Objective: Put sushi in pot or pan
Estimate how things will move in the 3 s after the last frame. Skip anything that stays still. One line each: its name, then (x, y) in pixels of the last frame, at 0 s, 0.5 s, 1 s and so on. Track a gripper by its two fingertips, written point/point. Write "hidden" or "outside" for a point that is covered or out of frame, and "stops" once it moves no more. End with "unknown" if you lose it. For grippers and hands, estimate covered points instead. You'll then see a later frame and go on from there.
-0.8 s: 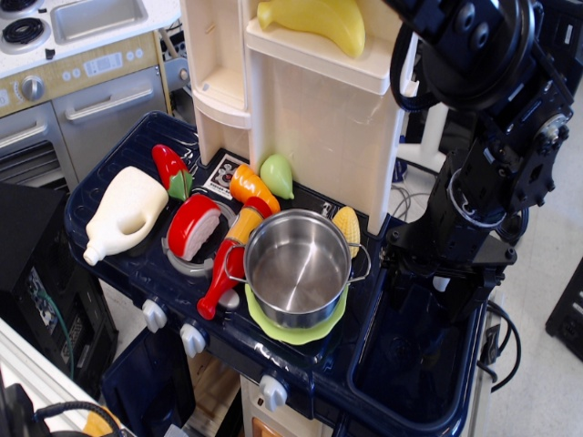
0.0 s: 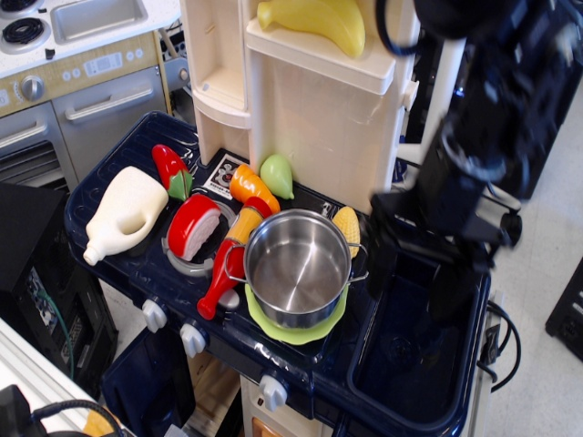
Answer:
red and white toy sushi: (194, 227) (194, 227) (194, 227) (199, 226) (221, 224) (243, 221) (266, 218)
black robot gripper: (375, 293)/(441, 320) (252, 202)/(314, 244) (196, 201)/(247, 233) (176, 201)/(223, 231) (198, 207)/(245, 232) (220, 213)/(266, 233) (241, 218)/(288, 234)

